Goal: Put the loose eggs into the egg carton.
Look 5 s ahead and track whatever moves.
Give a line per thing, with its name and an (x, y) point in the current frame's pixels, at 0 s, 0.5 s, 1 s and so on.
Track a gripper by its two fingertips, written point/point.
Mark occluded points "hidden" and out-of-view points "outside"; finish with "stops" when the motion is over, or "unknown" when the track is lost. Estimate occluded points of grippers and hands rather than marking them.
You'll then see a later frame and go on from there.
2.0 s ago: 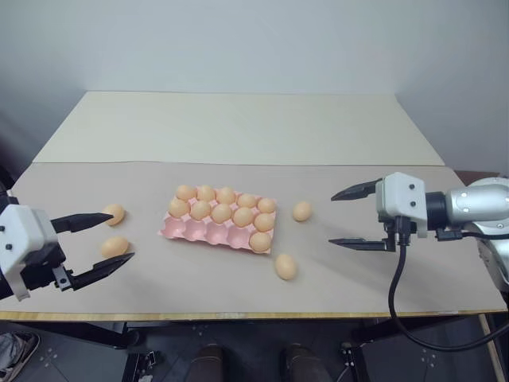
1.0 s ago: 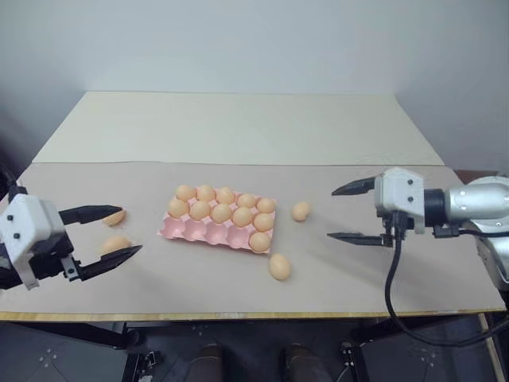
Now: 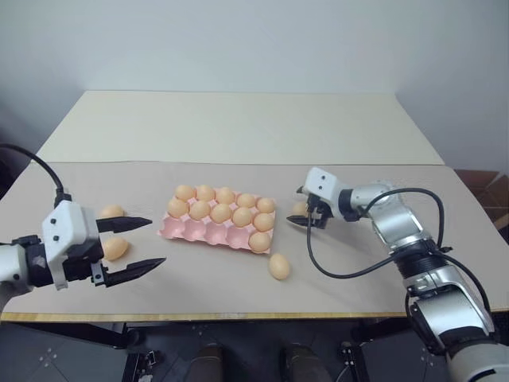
brown egg: (301, 212) (301, 211) (267, 214) (243, 221) (237, 237) stops
brown egg: (278, 267) (278, 267) (278, 267) (278, 267) (278, 267) (278, 267) (278, 267) (278, 267) (279, 266) (283, 256) (275, 233)
left gripper: (153, 221)/(166, 259) (148, 222)/(162, 259) (130, 229)/(145, 265) (119, 233)/(135, 268) (121, 233)/(137, 268) (126, 231)/(142, 266) (136, 230)/(149, 266) (136, 229)/(149, 265) (137, 231)/(150, 267) (132, 235)/(146, 270) (120, 242)/(135, 276)
right gripper: (297, 192)/(286, 218) (297, 200)/(289, 220) (262, 202)/(255, 225) (236, 204)/(229, 231) (234, 202)/(224, 239) (269, 205)/(257, 242) (329, 231)/(323, 270) (309, 233)/(302, 273) (281, 243)/(272, 276) (285, 240)/(273, 267) (278, 221)/(266, 244)

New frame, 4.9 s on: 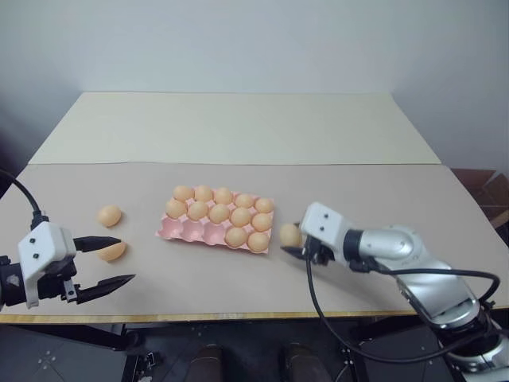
brown egg: (290, 237) (216, 216) (212, 229) stops
brown egg: (114, 248) (114, 248) (114, 248) (114, 248) (114, 248) (114, 248) (115, 248) (120, 248) (147, 228) (179, 222) (192, 230)
left gripper: (122, 240)/(136, 275) (115, 247)/(130, 281) (112, 251)/(129, 284) (110, 251)/(127, 284) (108, 252)/(125, 285) (104, 236)/(126, 263) (107, 231)/(129, 250) (113, 237)/(134, 252) (142, 221)/(162, 235) (177, 205)/(192, 224) (176, 207)/(189, 231)
right gripper: (293, 225)/(281, 247) (218, 204)/(206, 229) (212, 216)/(197, 237) (242, 222)/(234, 254) (272, 228)/(271, 270) (275, 226)/(272, 270) (273, 224)/(268, 266) (274, 223)/(267, 264) (275, 219)/(266, 260) (280, 215)/(268, 255) (283, 214)/(269, 253)

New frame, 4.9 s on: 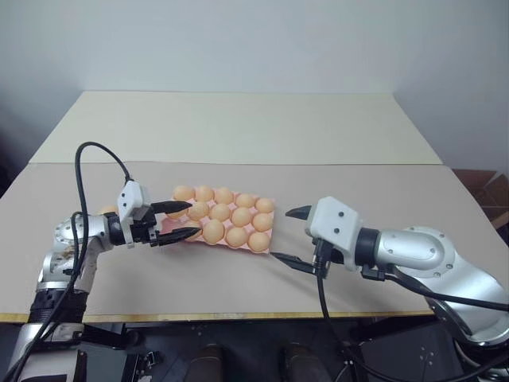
brown egg: (112, 215) (112, 215) (112, 215) (112, 215) (111, 214) (117, 210) (143, 207) (160, 210) (166, 219) (170, 225) (170, 226)
left gripper: (192, 205)/(201, 229) (112, 216)/(138, 240) (84, 213)/(117, 232) (91, 201)/(124, 212) (99, 201)/(127, 207) (108, 204)/(132, 209) (137, 199)/(157, 209) (156, 200)/(173, 213) (158, 198)/(177, 218) (143, 200)/(164, 228) (112, 208)/(133, 244)
right gripper: (285, 214)/(270, 253) (276, 212)/(265, 254) (272, 212)/(263, 255) (270, 213)/(262, 255) (271, 214)/(262, 256) (273, 213)/(263, 255) (273, 209)/(261, 250) (274, 208)/(261, 248) (276, 208)/(261, 248) (280, 209)/(266, 248) (312, 213)/(301, 255)

